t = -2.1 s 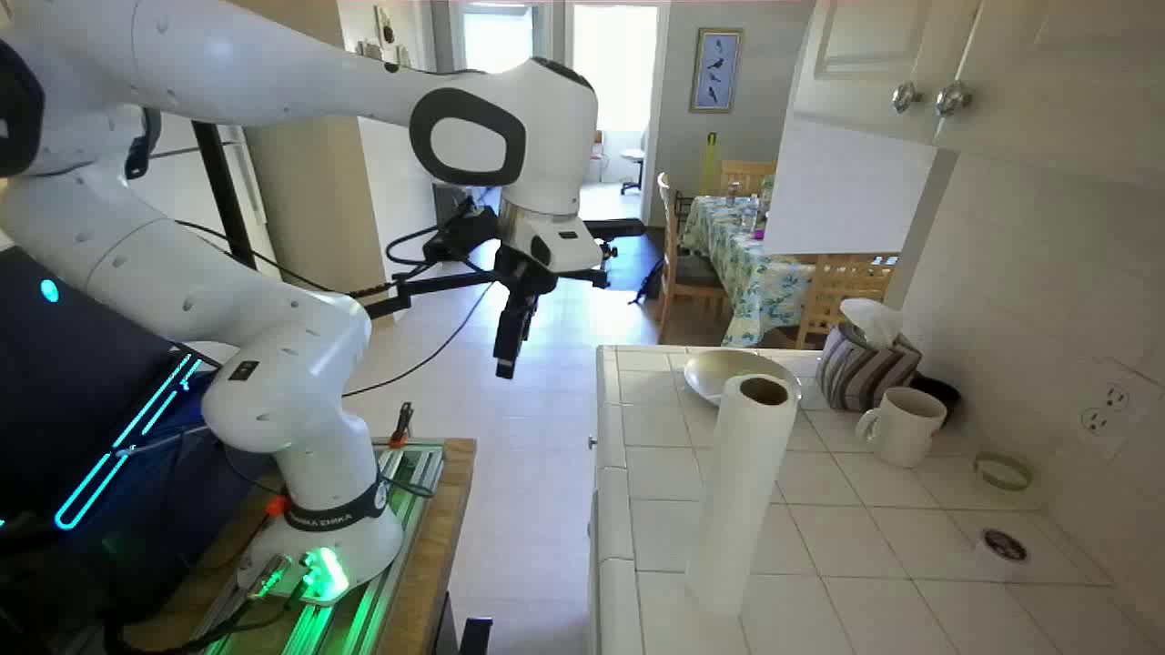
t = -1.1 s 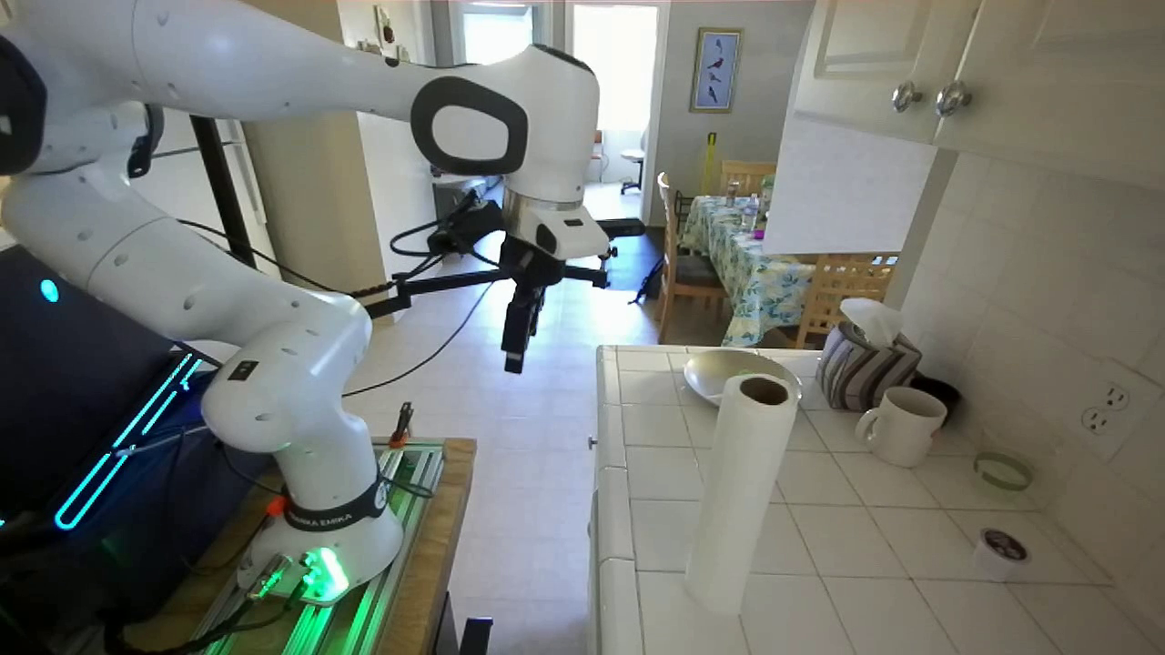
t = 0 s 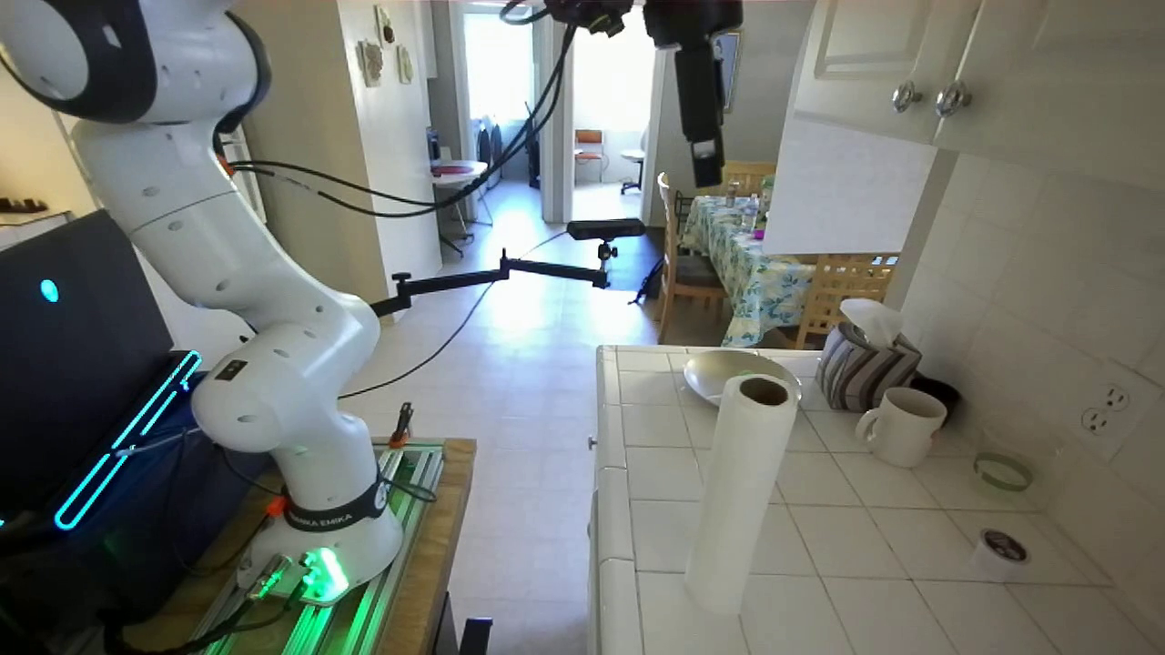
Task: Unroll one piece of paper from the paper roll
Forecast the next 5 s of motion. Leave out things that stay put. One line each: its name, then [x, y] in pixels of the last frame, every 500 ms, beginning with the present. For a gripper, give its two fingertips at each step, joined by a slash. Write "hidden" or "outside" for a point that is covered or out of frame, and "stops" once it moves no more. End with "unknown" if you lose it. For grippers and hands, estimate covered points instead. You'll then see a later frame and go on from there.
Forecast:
gripper: [709, 185]/[714, 169] [818, 200]/[823, 178] [839, 253]/[844, 226] [838, 250]/[843, 223] [846, 288]/[853, 256] [804, 347]/[818, 311] [787, 396]/[804, 355] [785, 430]/[802, 384] [776, 444]/[793, 397] [775, 453]/[795, 404] [774, 463]/[796, 412]

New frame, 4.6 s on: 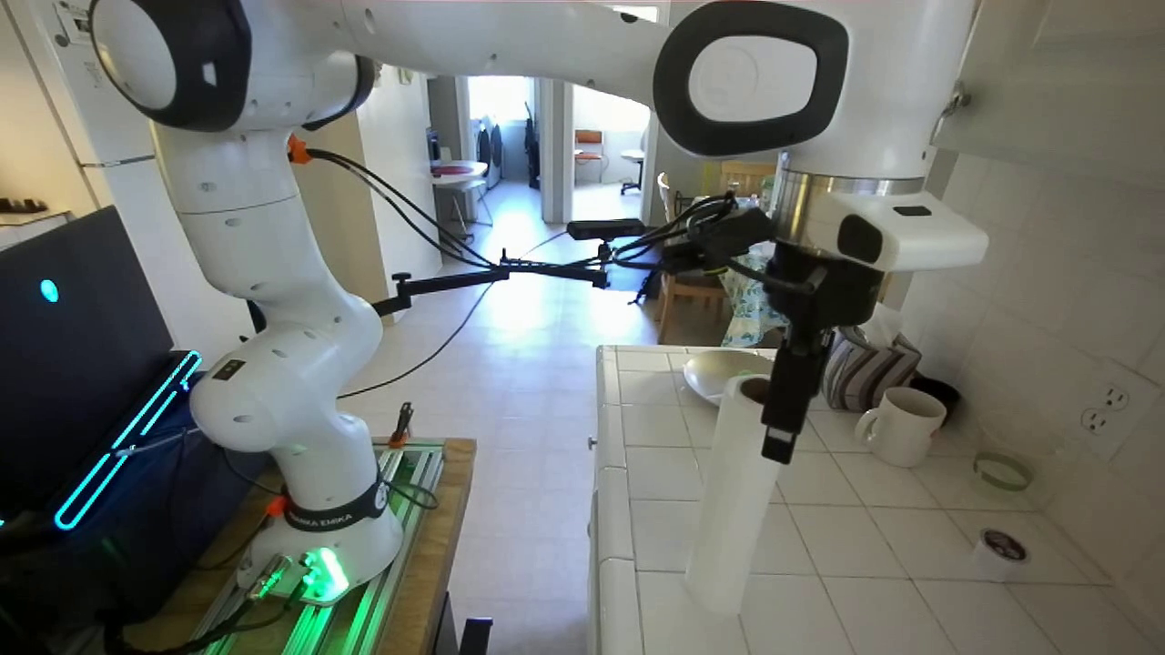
gripper: [775, 455]/[795, 406] [774, 465]/[797, 414] [775, 468]/[799, 416] [784, 467]/[808, 415] [787, 465]/[802, 432] [791, 462]/[802, 438] [798, 454]/[802, 447] [804, 449]/[804, 449] [835, 451]/[851, 428] [810, 434]/[860, 381] [724, 404]/[750, 343]

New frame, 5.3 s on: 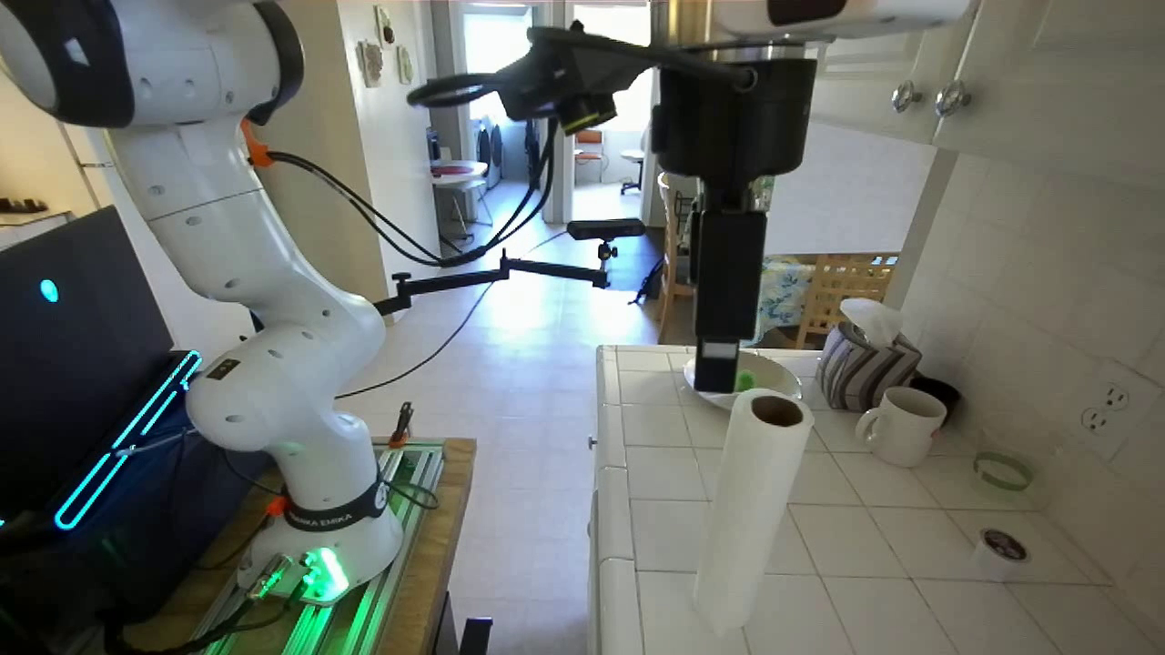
gripper: [713, 386]/[710, 324] [722, 376]/[707, 318] [751, 334]/[689, 291] [769, 337]/[678, 290] [771, 339]/[676, 292] [786, 411]/[692, 346] [837, 399]/[731, 331] [860, 404]/[750, 331] [827, 436]/[724, 362] [814, 436]/[718, 368] [799, 439]/[712, 374]

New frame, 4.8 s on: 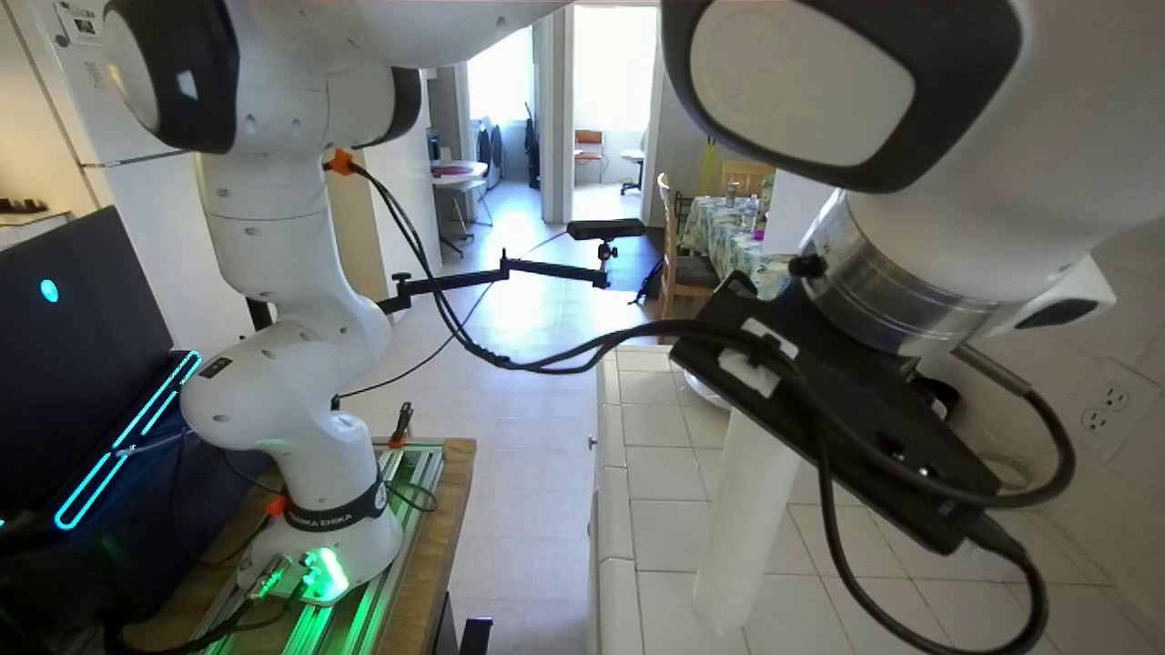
white paper towel roll: [750, 508] [741, 506] [740, 505] [740, 505] [739, 504] [739, 504] [742, 503] [743, 502] [737, 497] stops
gripper: [805, 436]/[714, 370] [776, 437]/[716, 391] [779, 444]/[713, 392] [773, 449]/[713, 402] [759, 461]/[699, 412] [748, 458]/[701, 418] [731, 452]/[709, 433] [712, 444]/[711, 443] [675, 426]/[674, 426] [672, 378]/[672, 377] [693, 368]/[692, 367]

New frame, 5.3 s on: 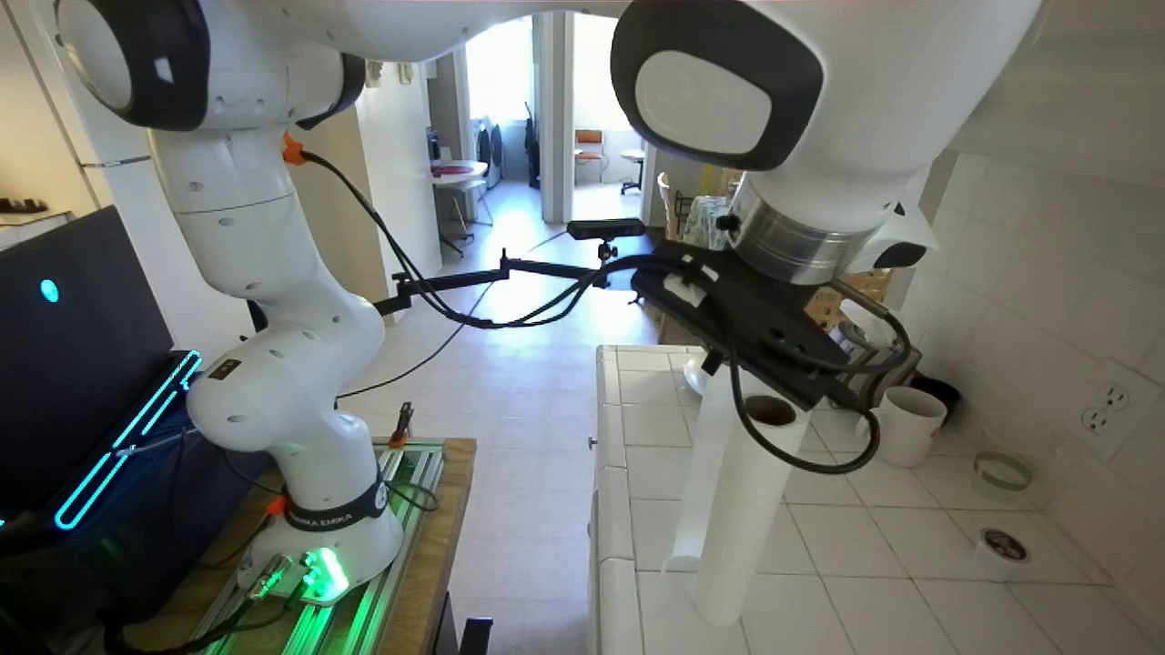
white paper towel roll: [739, 491] [754, 489] [767, 489] [775, 496] [782, 504] [786, 514] [782, 524] [777, 526] stops
gripper: [709, 367]/[708, 367] [754, 363]/[753, 363] [813, 377]/[812, 377] [848, 412]/[847, 411] [868, 433]/[867, 432] [859, 464]/[858, 464] [878, 476]/[877, 476] [869, 484]/[864, 481] [894, 473]/[830, 435] [791, 390]/[707, 334] [708, 298]/[649, 251]

